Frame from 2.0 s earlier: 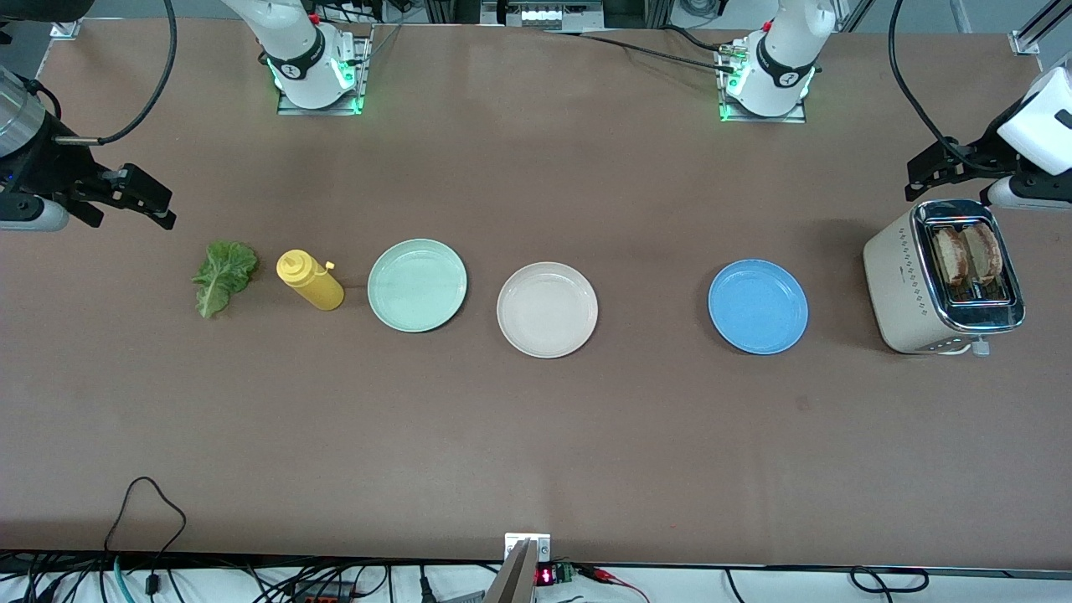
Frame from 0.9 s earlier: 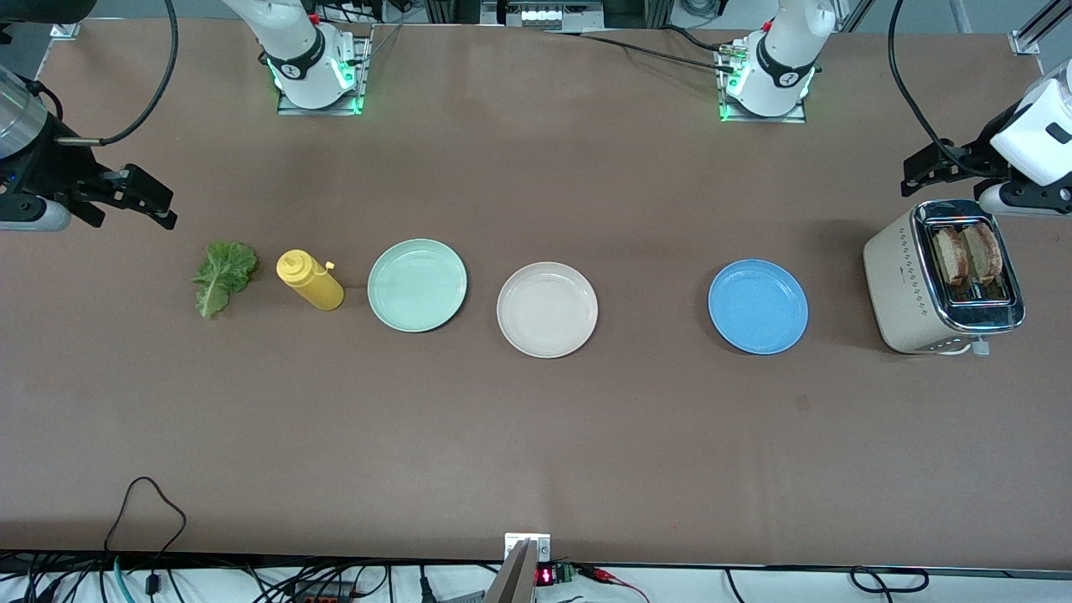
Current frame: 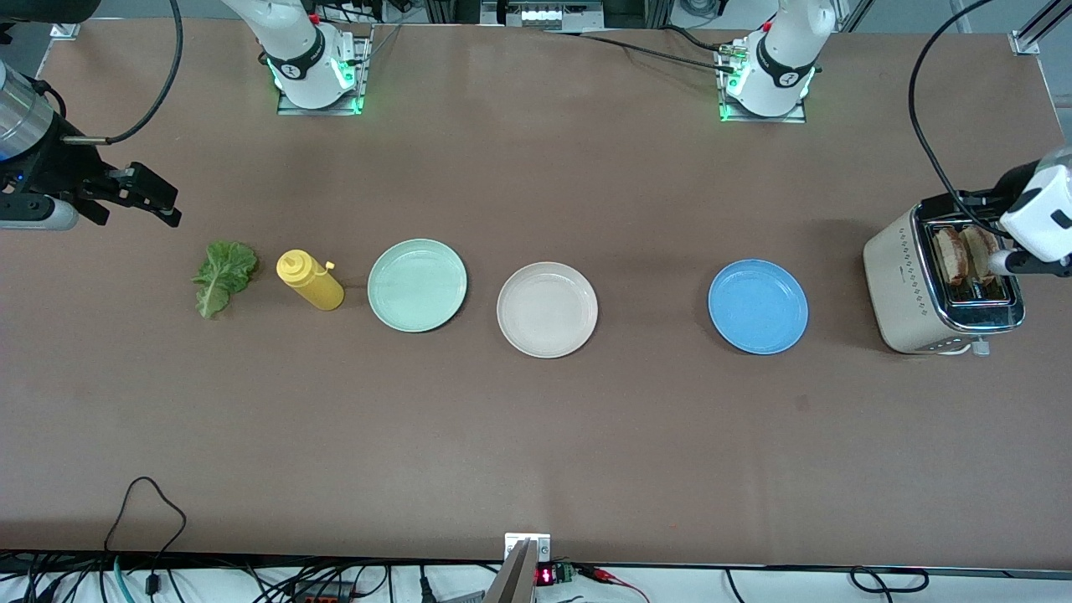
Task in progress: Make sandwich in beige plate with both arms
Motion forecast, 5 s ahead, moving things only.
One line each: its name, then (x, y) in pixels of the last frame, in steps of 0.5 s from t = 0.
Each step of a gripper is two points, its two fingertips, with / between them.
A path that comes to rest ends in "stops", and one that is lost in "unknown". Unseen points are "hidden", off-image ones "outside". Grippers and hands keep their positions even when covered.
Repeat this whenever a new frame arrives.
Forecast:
slice of bread: (950, 256) (950, 256) (950, 256) (950, 256) (950, 256) (962, 248) (953, 239) (853, 231) (709, 232) (603, 254) (564, 285)
robot's left gripper: (922, 216)/(986, 215) (947, 226)/(1015, 228) (945, 254)/(1010, 257) (934, 255)/(989, 258) (943, 254)/(961, 255) (960, 244)/(964, 244) (997, 210)/(1002, 211) (870, 211)/(875, 213) (716, 206)/(719, 208) (605, 265)/(608, 266) (571, 295)/(573, 296)

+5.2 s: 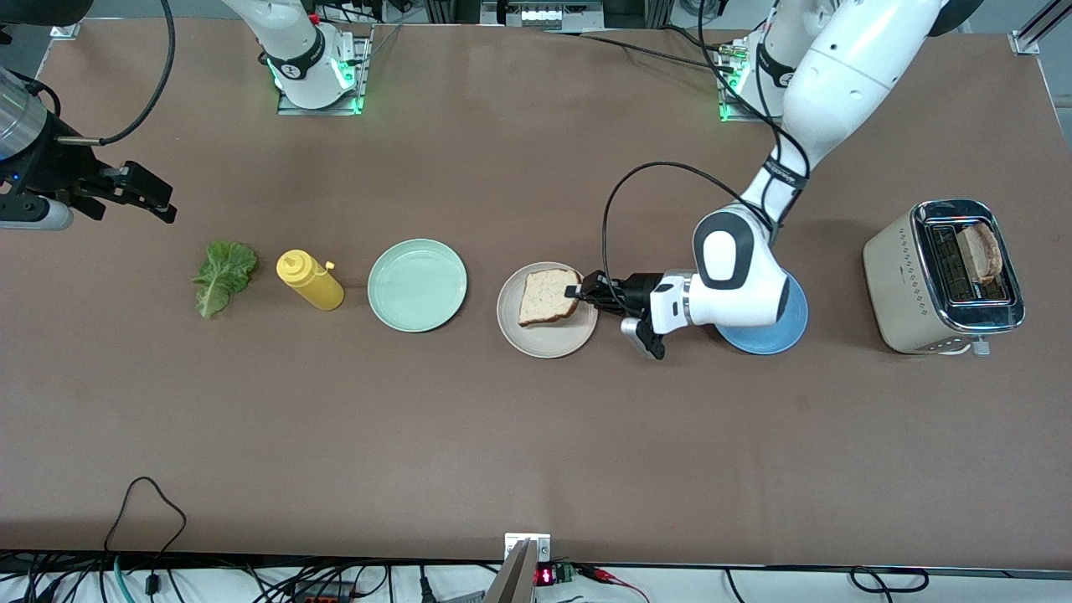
robot's left gripper: (566, 292)/(567, 294) (562, 289)/(569, 298) (585, 274)/(606, 304) (637, 249)/(671, 280) (760, 236)/(808, 265) (845, 211)/(904, 235) (915, 215)/(984, 228) (914, 206)/(980, 217) stops
robot's right gripper: (104, 215)/(170, 217) (105, 215)/(170, 217) (105, 215)/(170, 217) (109, 221)/(175, 212) (141, 242)/(192, 212) (191, 264)/(221, 220) (243, 288)/(262, 243) (278, 297)/(295, 255) (298, 307)/(313, 266) (318, 306)/(330, 265) (326, 304)/(334, 278)

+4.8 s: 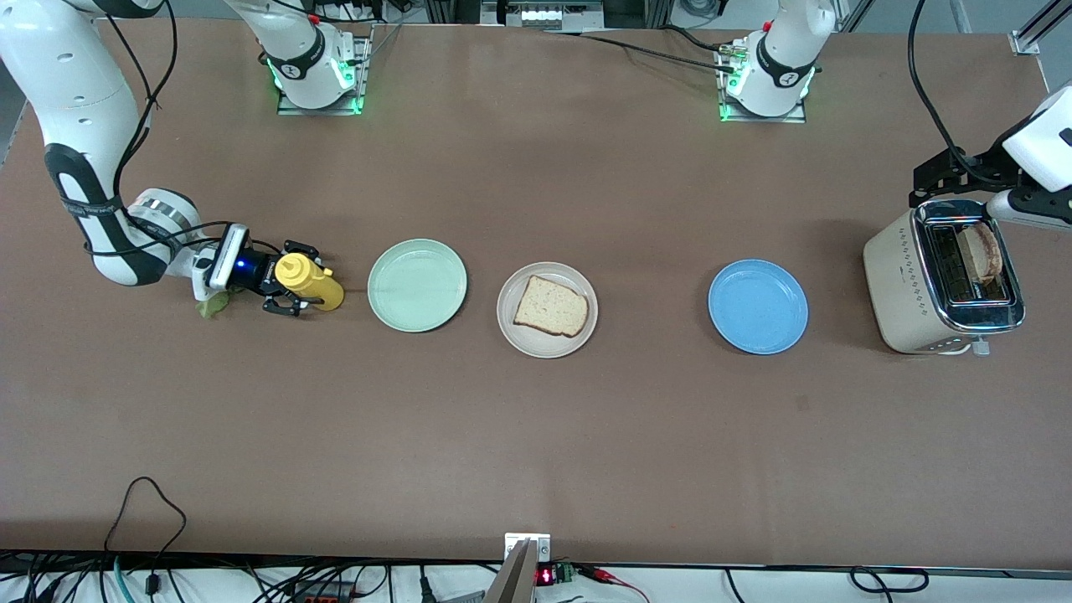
yellow mustard bottle: (310, 281) (305, 301) (314, 310) (337, 316) (350, 318) (369, 316) (404, 304) (442, 299) (456, 299) (453, 304) (402, 309)
robot's right gripper: (325, 301)/(334, 273) (324, 318)/(331, 299) (325, 335)/(333, 316) (352, 341)/(360, 323) (377, 340)/(382, 323) (372, 339)/(376, 320) (404, 323)/(406, 305) (434, 319)/(437, 302) (453, 314)/(455, 298) (441, 326)/(445, 310) (403, 329)/(410, 310)

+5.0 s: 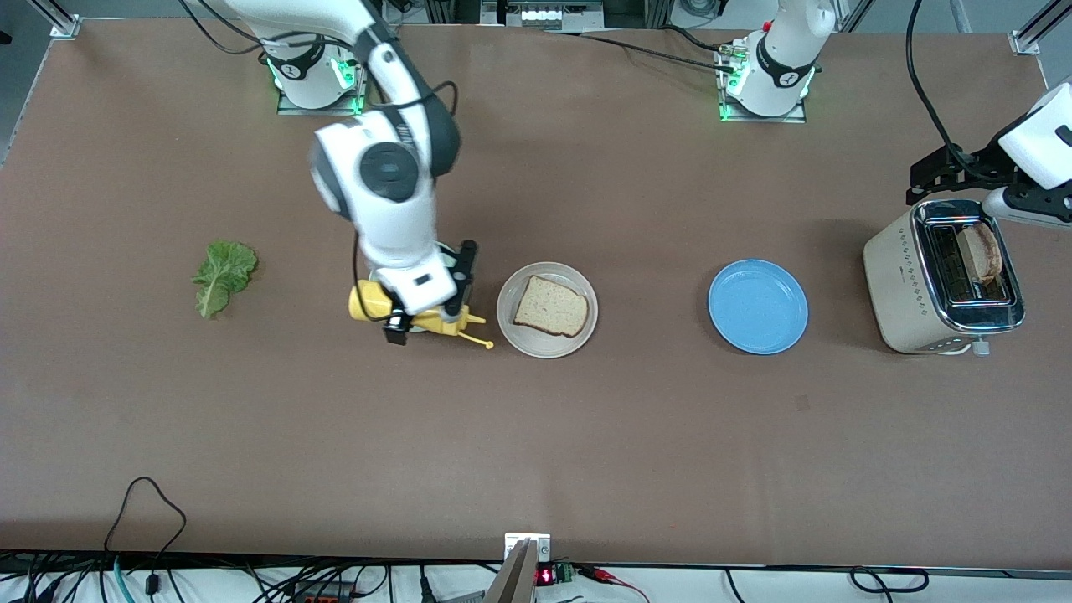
yellow mustard bottle: (405, 310) (359, 303) (338, 300) (319, 293) (305, 286) (308, 284) stops
robot's right gripper: (406, 330)/(412, 310) (359, 323)/(365, 302) (349, 320)/(353, 299) (342, 308)/(346, 288) (329, 301)/(333, 282) (346, 296)/(349, 278) (337, 301)/(343, 271) (307, 307)/(318, 264) (270, 292)/(277, 248) (209, 298)/(215, 251) (164, 313)/(172, 264)

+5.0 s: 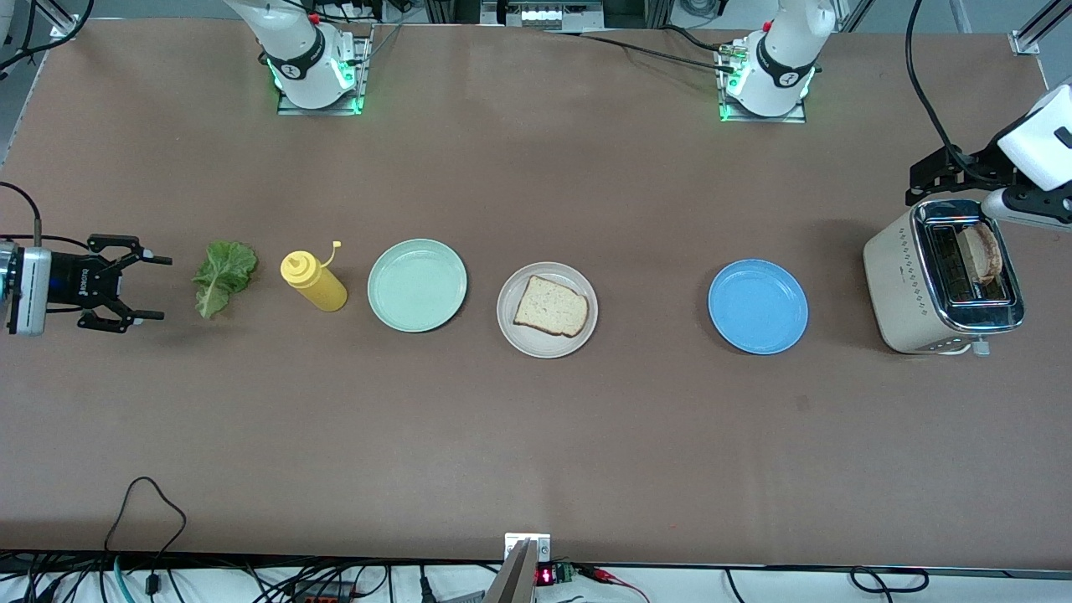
green lettuce leaf: (223, 275) (223, 275) (223, 275) (223, 275) (223, 275) (223, 275) (204, 277) (163, 278) (204, 259) (318, 251) hidden
robot's right gripper: (165, 313)/(173, 263) (126, 307)/(151, 265) (124, 300)/(168, 280) (151, 304)/(198, 298) (186, 306)/(228, 302) (203, 305)/(216, 303) (190, 308)/(192, 308) (157, 307)/(158, 306) (204, 285)/(206, 283) (317, 264)/(318, 262) (456, 277)/(457, 275)

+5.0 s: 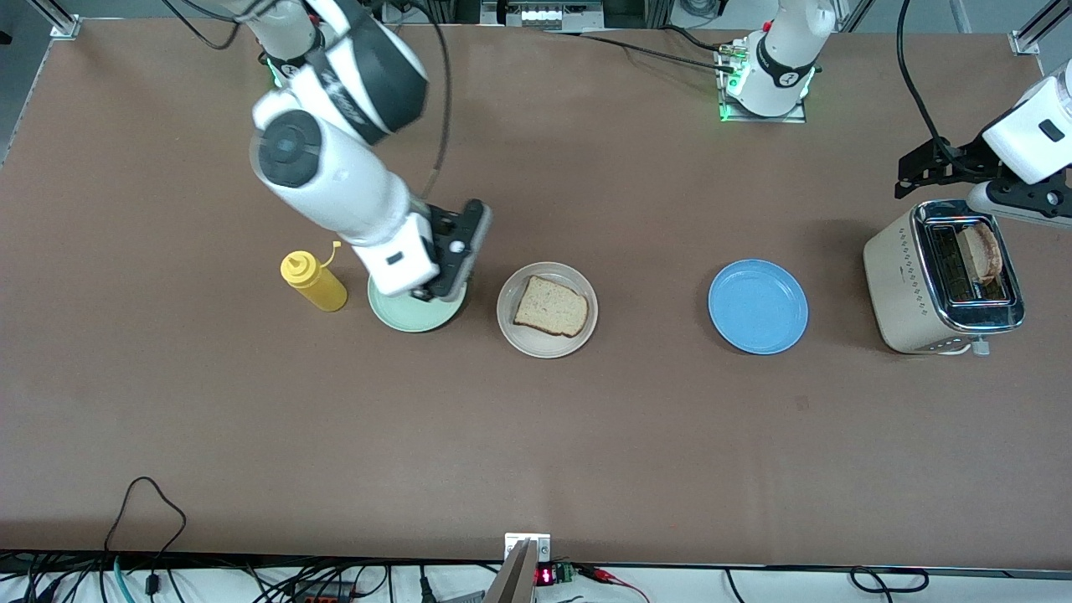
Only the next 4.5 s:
green lettuce leaf: hidden (529, 303) (535, 309) (542, 318) stops
robot's left gripper: (899, 193)/(966, 206) (899, 193)/(966, 206) (899, 193)/(966, 206) (899, 193)/(966, 206) (900, 193)/(967, 206) (897, 193)/(961, 205) (955, 232)/(1022, 237) (971, 258)/(1035, 262) (958, 245)/(1001, 247) (973, 246)/(986, 247)
robot's right gripper: (466, 279)/(466, 277) (524, 304)/(525, 303) (549, 317)/(550, 315) (563, 322)/(563, 320) (564, 331)/(572, 316) (531, 336)/(556, 294) (464, 322)/(499, 280) (361, 317)/(411, 283) (247, 305)/(306, 285) (146, 284)/(211, 278)

